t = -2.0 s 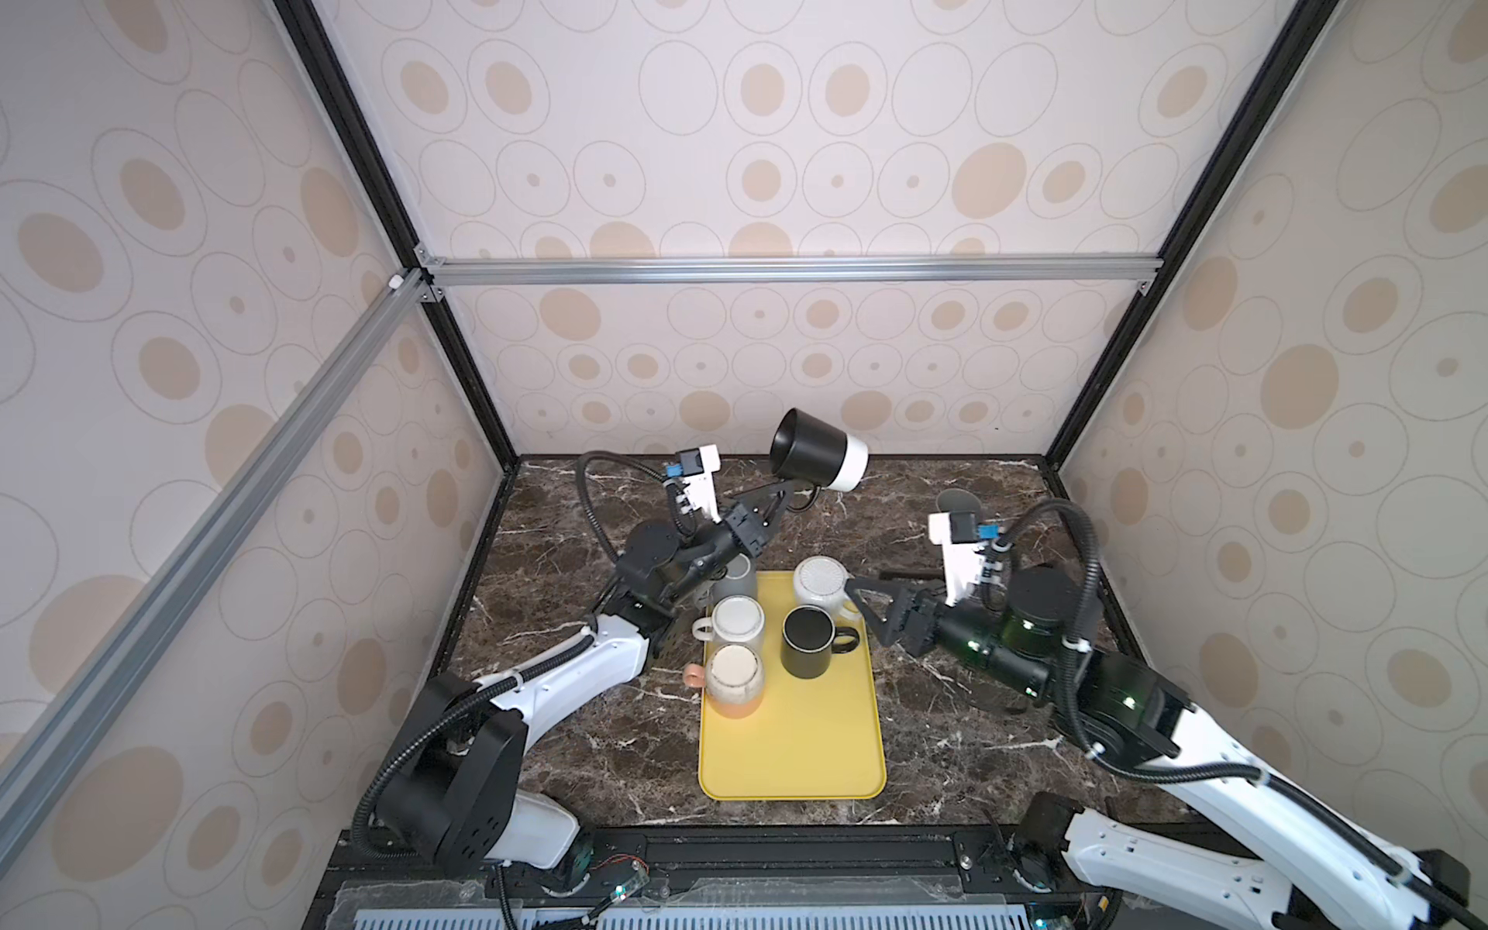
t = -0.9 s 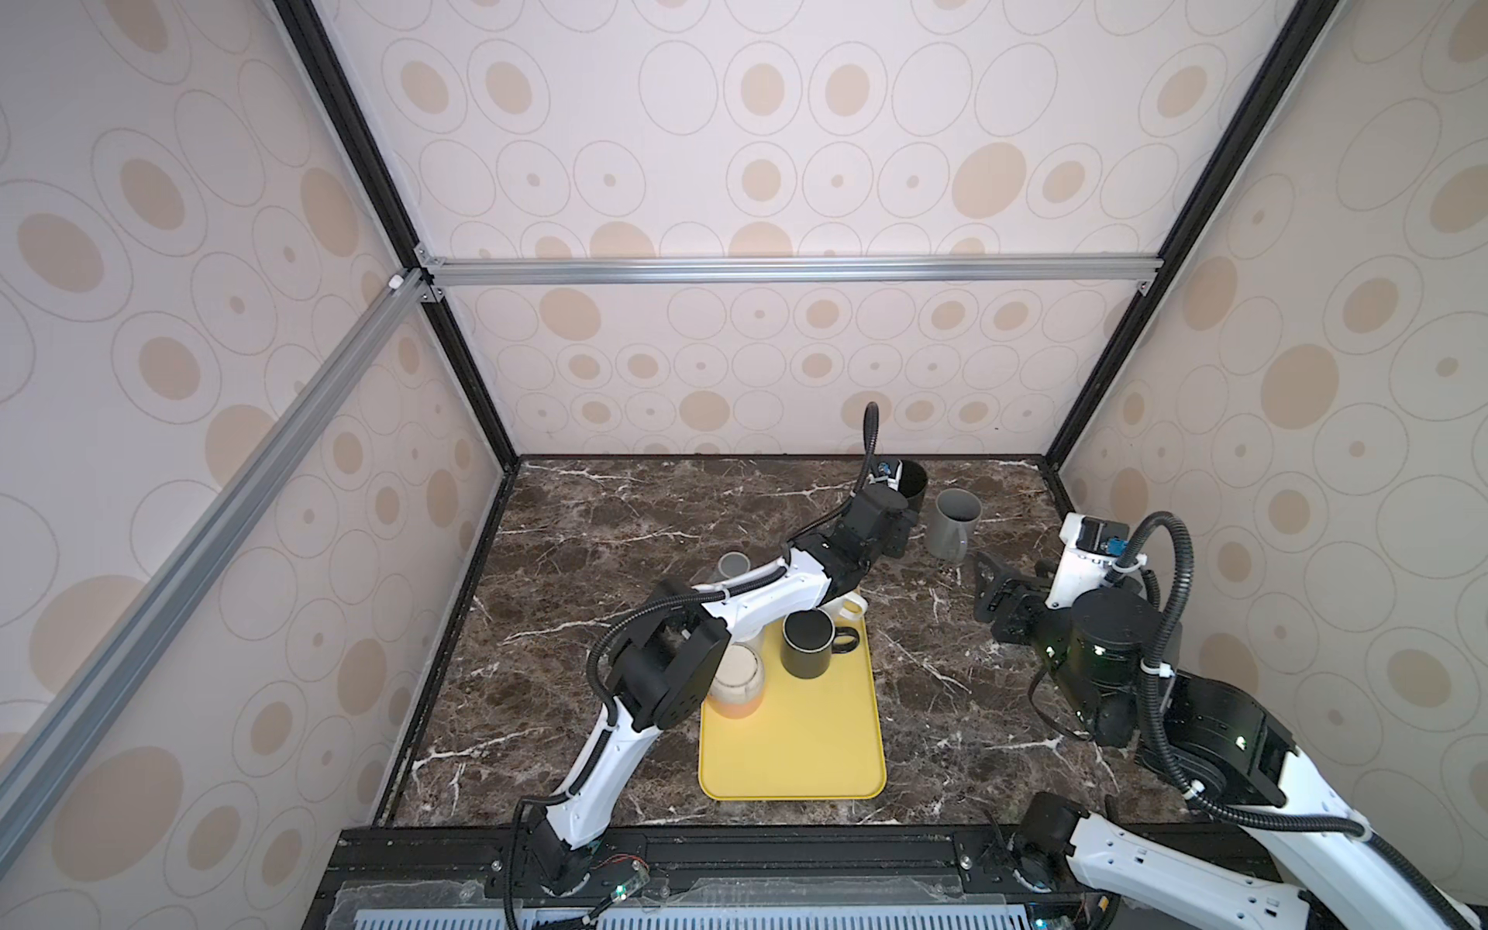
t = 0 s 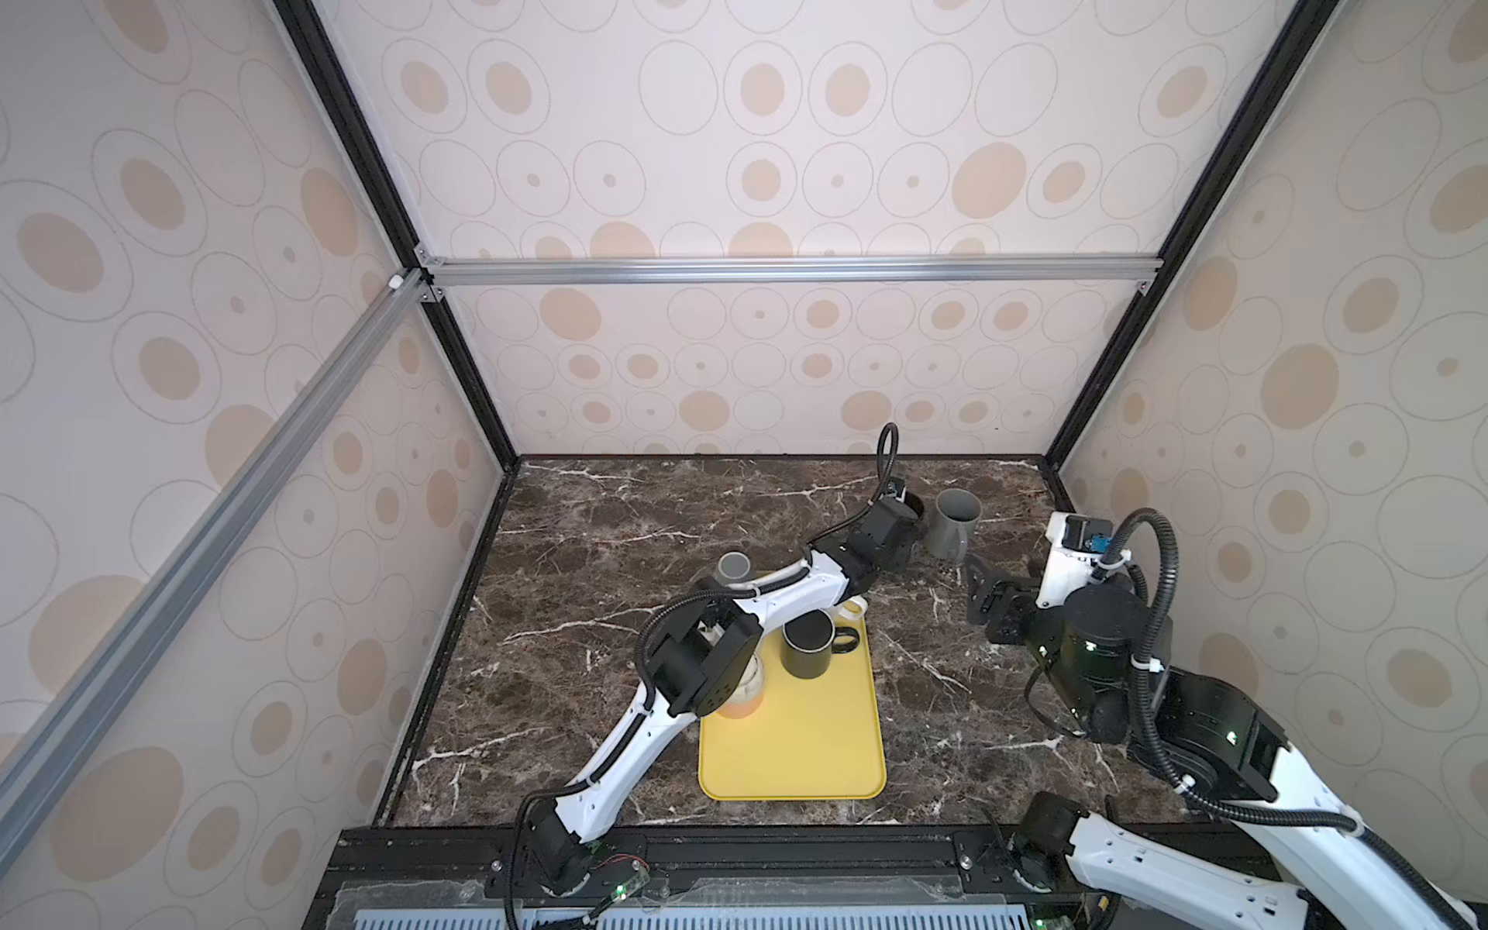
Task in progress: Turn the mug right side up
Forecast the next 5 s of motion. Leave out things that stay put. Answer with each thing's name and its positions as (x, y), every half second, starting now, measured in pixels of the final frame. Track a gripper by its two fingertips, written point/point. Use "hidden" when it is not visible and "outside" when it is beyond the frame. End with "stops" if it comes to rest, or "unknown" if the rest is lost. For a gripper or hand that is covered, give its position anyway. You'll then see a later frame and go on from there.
robot's left gripper: (886, 528)/(895, 530) (889, 526)/(898, 528) (886, 515)/(910, 521) (873, 499)/(907, 511) (808, 506)/(852, 525) (693, 579)/(743, 597) (639, 642)/(688, 655) (651, 652)/(696, 666) (660, 645)/(703, 660) (670, 651)/(709, 664) (682, 677)/(721, 688)
robot's right gripper: (969, 557)/(1028, 562) (965, 560)/(1024, 564) (965, 561)/(1024, 564) (950, 564)/(1006, 564) (887, 604)/(932, 588) (846, 621)/(884, 601) (841, 627)/(877, 609) (852, 626)/(888, 607) (862, 627)/(899, 608) stops

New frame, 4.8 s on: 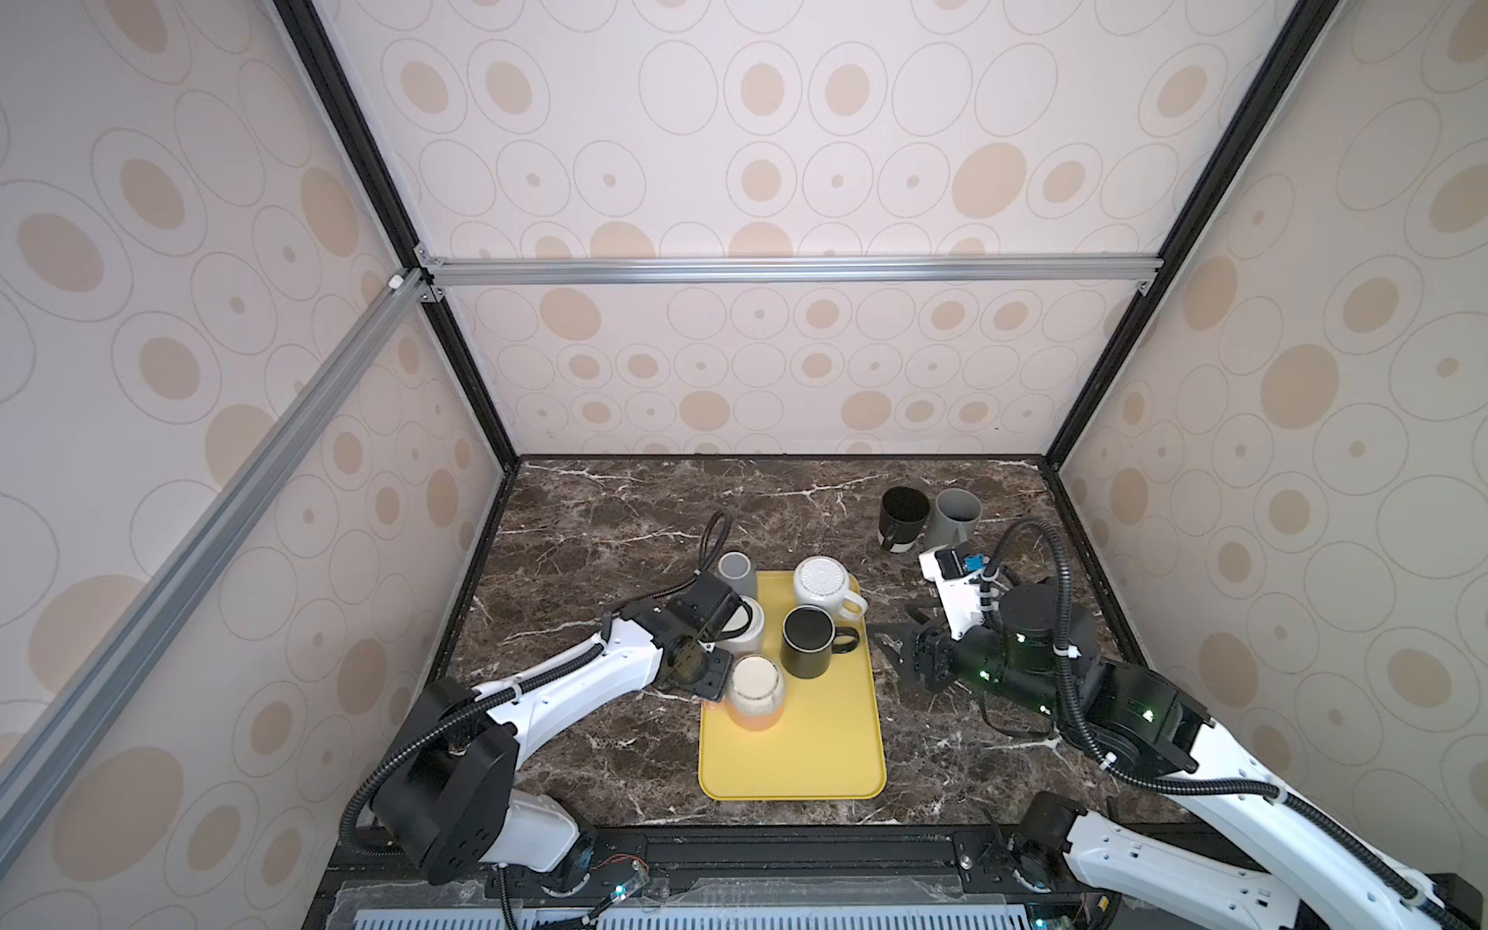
robot's left gripper: (681, 669)/(720, 682) (695, 680)/(735, 693) (707, 679)/(747, 695) (713, 685)/(759, 704) (718, 691)/(764, 711) (711, 713)/(757, 733) (716, 721)/(751, 735) (726, 731)/(749, 742) stops
robot's right gripper: (869, 626)/(906, 606) (863, 626)/(899, 607) (848, 624)/(884, 606) (846, 620)/(882, 603) (842, 621)/(878, 604) (841, 623)/(877, 607) stops

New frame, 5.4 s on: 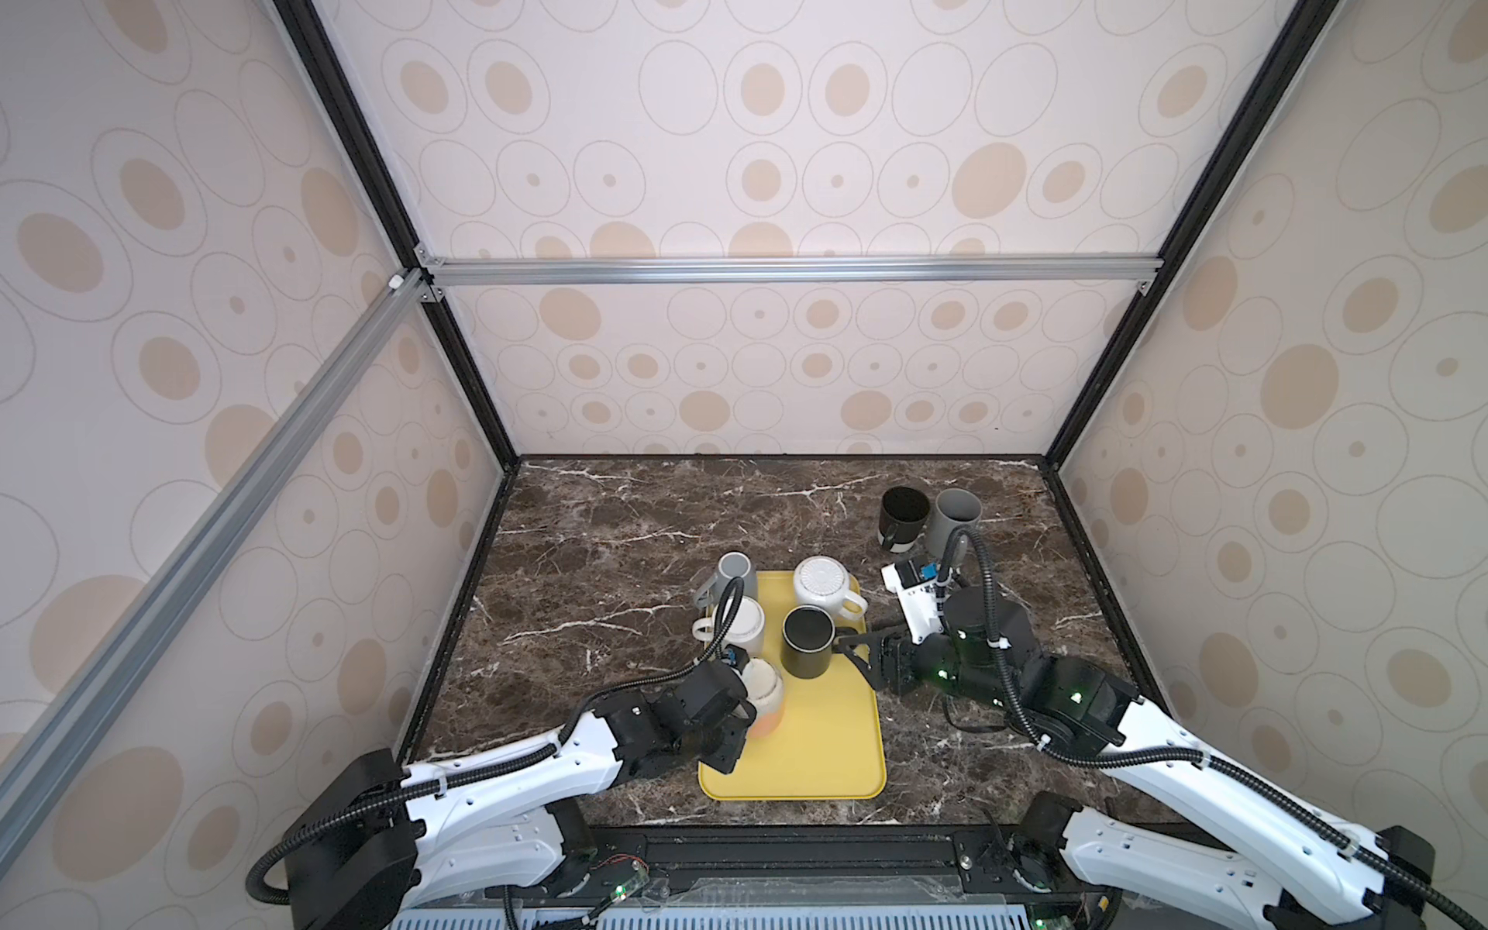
peach and cream mug: (756, 693) (766, 669) (760, 596) (775, 572) (787, 561) (784, 558) (782, 555) (780, 552) (798, 511) (824, 473) (844, 456)
robot's left gripper: (732, 728)/(742, 734) (745, 705)/(755, 709) (746, 637)/(754, 641) (775, 610)/(781, 614) (788, 609)/(790, 613) (790, 610)/(792, 615) (791, 607)/(792, 611) (787, 600)/(788, 605) (671, 530)/(717, 531) (669, 560)/(735, 565) (662, 569)/(728, 577)
robot's right gripper: (841, 641)/(873, 628) (844, 650)/(872, 639) (837, 638)/(855, 629) (813, 630)/(818, 622) (809, 621)/(811, 613) (800, 611)/(800, 606) (796, 608)/(795, 603) (794, 604)/(793, 602) (808, 571)/(813, 571) (829, 490)/(840, 489) (847, 483)/(857, 482)

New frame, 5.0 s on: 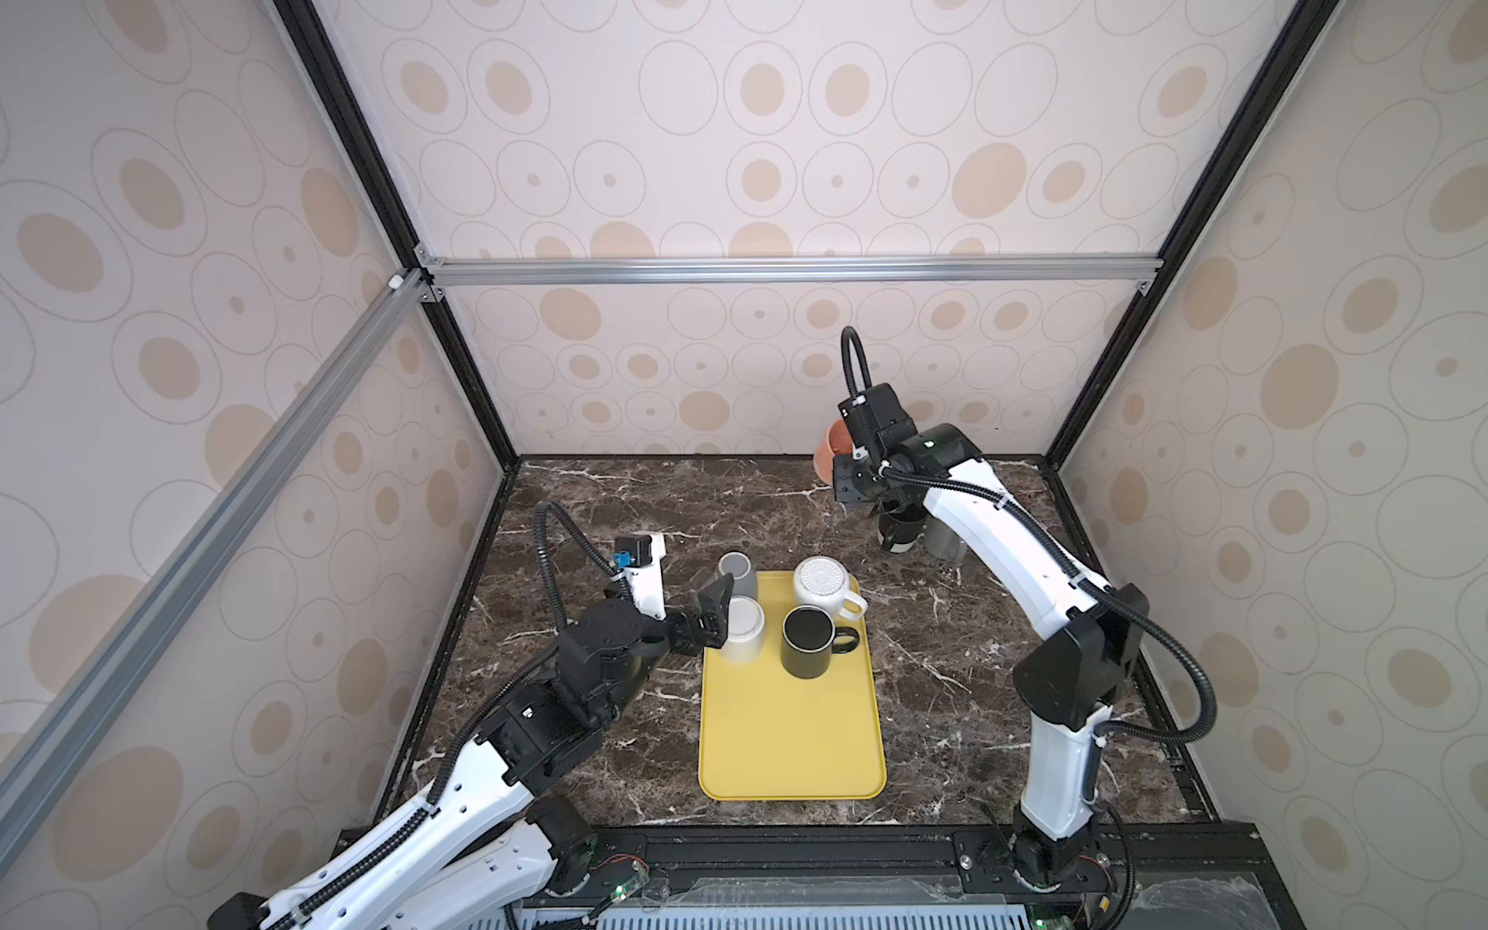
peach and cream mug: (844, 456) (844, 484) (846, 495) (850, 511) stops
robot's left gripper: (662, 569)/(728, 577) (665, 574)/(730, 584) (671, 581)/(735, 591) (672, 584)/(735, 594) (678, 586)/(741, 596) (681, 593)/(743, 603) (682, 593)/(743, 604) (683, 598)/(744, 610) (686, 604)/(746, 617) stops
robot's right gripper: (847, 483)/(857, 482) (845, 508)/(855, 507) (845, 516)/(854, 515) (845, 528)/(854, 527) (849, 537)/(858, 536) (849, 531)/(867, 530) (867, 532)/(889, 528) (855, 609)/(868, 590) (844, 639)/(852, 617) (841, 643)/(847, 623) (837, 646)/(843, 627)

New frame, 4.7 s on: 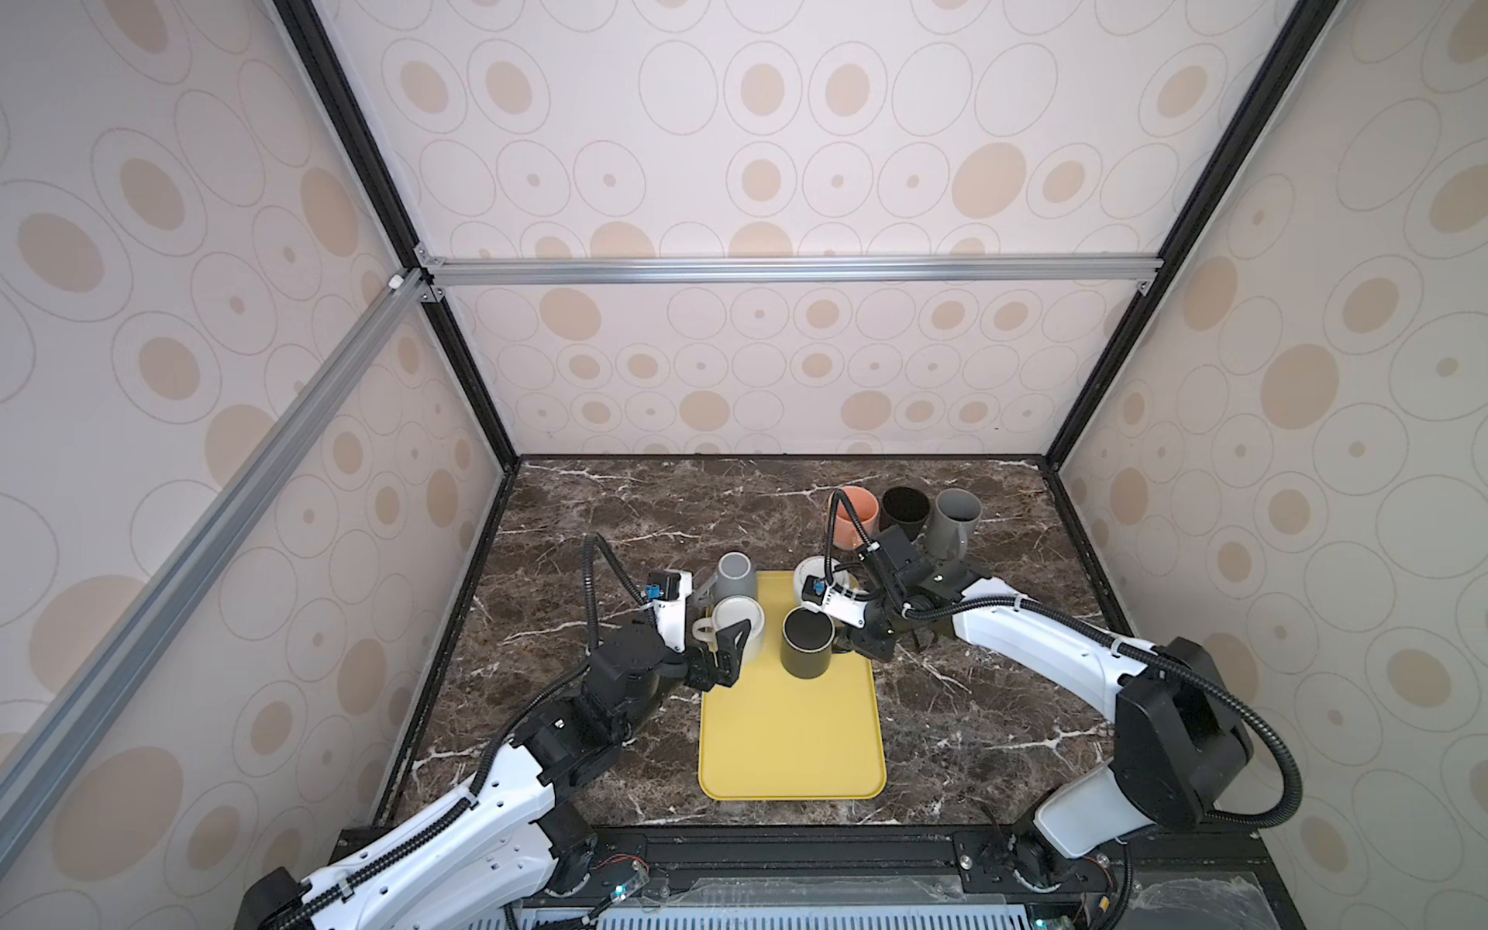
all-black mug: (809, 642) (805, 646) (801, 645) (800, 638) (796, 641) (795, 568) (780, 517) (766, 510) (742, 525) stops
robot's left gripper: (687, 610)/(746, 623) (687, 614)/(746, 627) (685, 616)/(744, 629) (684, 619)/(743, 631) (683, 617)/(742, 629) (693, 592)/(748, 610) (728, 571)/(747, 591) (738, 566)/(744, 584) (743, 564)/(749, 576) stops
robot's right gripper: (840, 646)/(846, 625) (833, 654)/(837, 636) (829, 653)/(835, 636) (828, 647)/(832, 639) (826, 654)/(831, 646) (827, 597)/(835, 592) (795, 555)/(800, 553) (784, 549)/(787, 548) (763, 568)/(765, 566) stops

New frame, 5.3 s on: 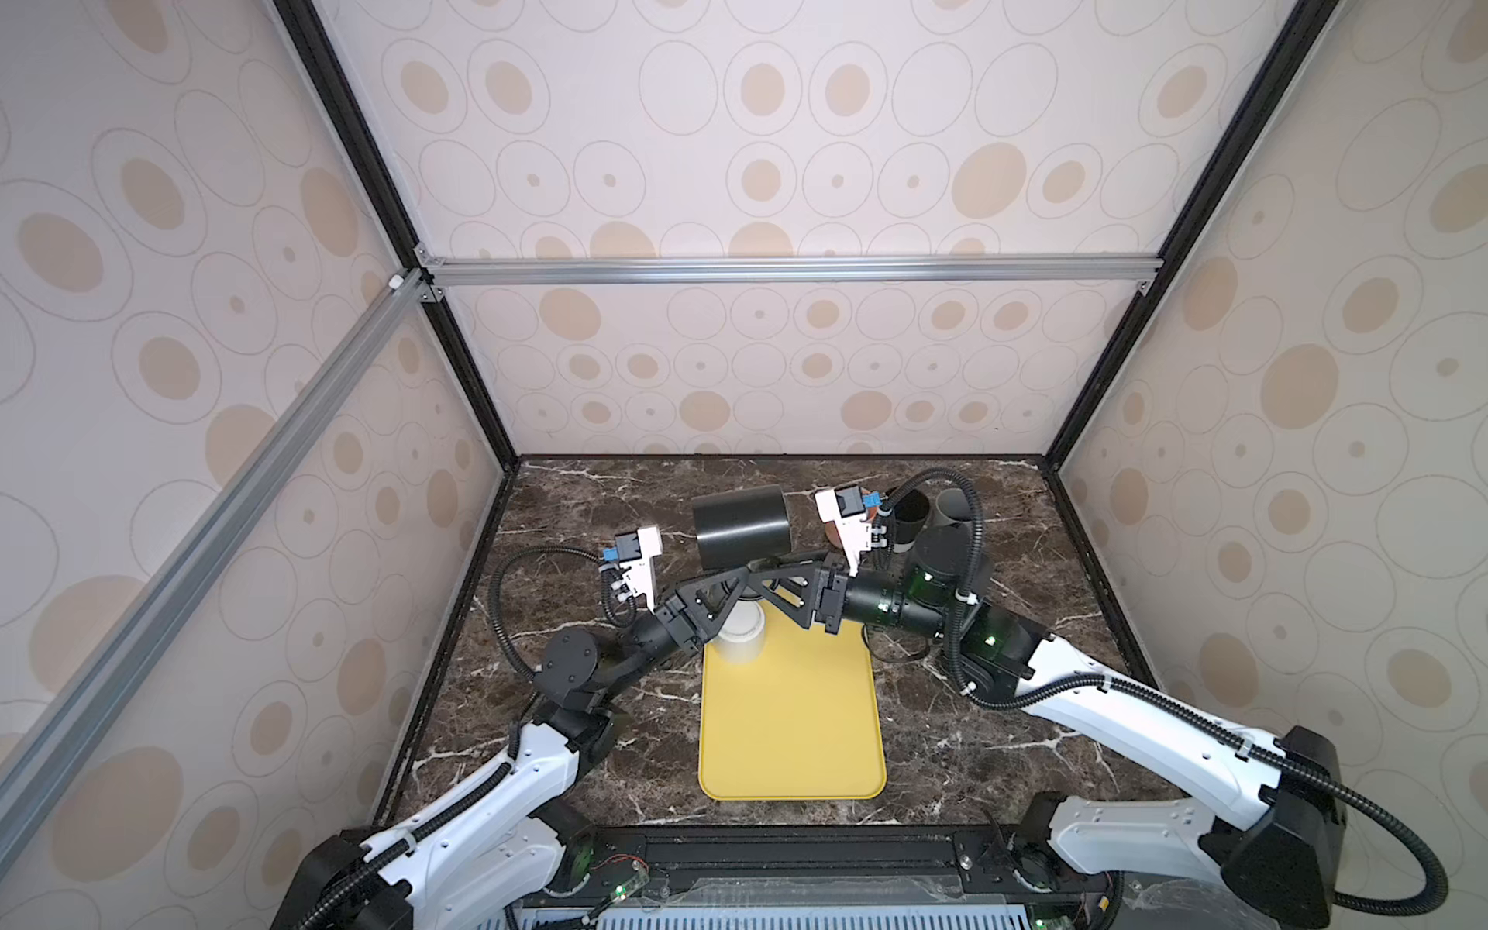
all-black mug: (742, 532) (751, 488) (760, 449) (782, 469) (791, 484) (794, 495) (795, 505) stops
robot's left gripper: (746, 566)/(747, 569) (737, 522)/(742, 523) (756, 479)/(766, 478) (787, 490)/(797, 490) (788, 501)/(798, 501) (790, 512)/(799, 513) (788, 522)/(797, 524) (788, 536)/(798, 537) (792, 531)/(802, 533) (789, 516)/(814, 520) (765, 489)/(819, 499)
robot's right gripper: (749, 579)/(760, 568) (824, 592)/(842, 578) (873, 586)/(906, 581) (887, 585)/(921, 579) stops

